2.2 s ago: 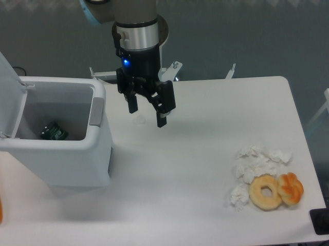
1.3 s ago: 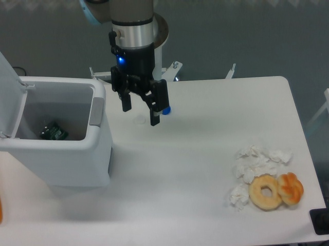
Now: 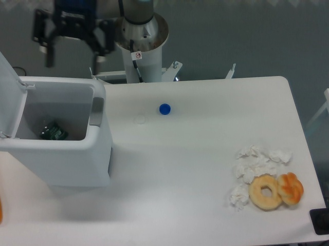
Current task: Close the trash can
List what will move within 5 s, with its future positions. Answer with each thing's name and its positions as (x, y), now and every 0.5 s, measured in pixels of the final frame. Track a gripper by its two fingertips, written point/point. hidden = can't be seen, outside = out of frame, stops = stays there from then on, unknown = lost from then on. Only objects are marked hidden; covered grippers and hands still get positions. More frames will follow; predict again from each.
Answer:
white trash can lid: (6, 95) (6, 95) (6, 95) (6, 95) (6, 95) (6, 95) (6, 95) (7, 94) (11, 91) (21, 93) (33, 100)
gripper: (95, 73)/(53, 67) (22, 49)/outside outside outside outside outside outside outside outside outside (26, 102)/outside

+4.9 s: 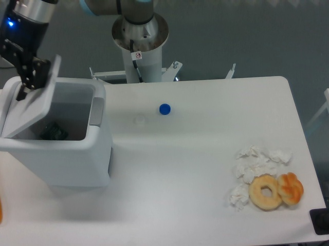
white trash can lid: (31, 98) (37, 103) (41, 106) (44, 108) stops
gripper: (21, 99)/outside (43, 104)/(8, 83) (58, 110)/(24, 91) (68, 113)/(34, 95) (72, 117)/(39, 99) (73, 120)/(41, 102) (74, 121)/(41, 103) (75, 122)/(43, 104) (75, 118)/(44, 99) (78, 112)/(44, 94) (164, 110)/(125, 100)

